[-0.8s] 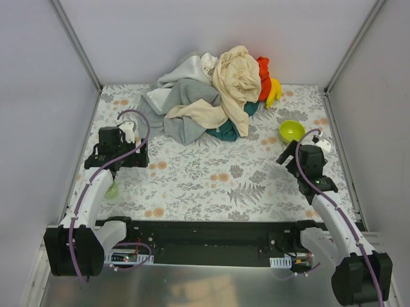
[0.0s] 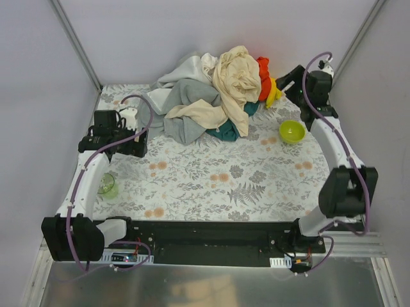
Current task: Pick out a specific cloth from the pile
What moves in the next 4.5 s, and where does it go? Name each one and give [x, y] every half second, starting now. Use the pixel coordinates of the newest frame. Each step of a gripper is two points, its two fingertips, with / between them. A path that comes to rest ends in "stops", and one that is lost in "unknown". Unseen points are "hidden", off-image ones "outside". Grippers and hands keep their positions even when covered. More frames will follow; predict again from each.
orange cloth: [261, 78] [261, 78] [261, 77] [303, 46] [299, 57] [271, 130] [289, 157] [307, 183] [313, 193] [313, 193]
cream cloth: [227, 90] [228, 90] [228, 90] [235, 98] [241, 105] stops
left gripper: [144, 155]/[146, 132] [147, 154]/[149, 131] [147, 155]/[149, 132] [147, 155]/[149, 131] [145, 155]/[147, 132] [144, 156]/[146, 133] [144, 157]/[146, 134] [144, 159]/[146, 135] [143, 164]/[144, 141] [142, 169]/[143, 145]
right gripper: [277, 84]/[285, 93] [267, 58]/[271, 68] [262, 60]/[265, 65] outside outside [286, 83]/[290, 81] [300, 121]/[303, 126] [314, 159]/[317, 170] [299, 163]/[305, 173] [280, 160]/[290, 166]

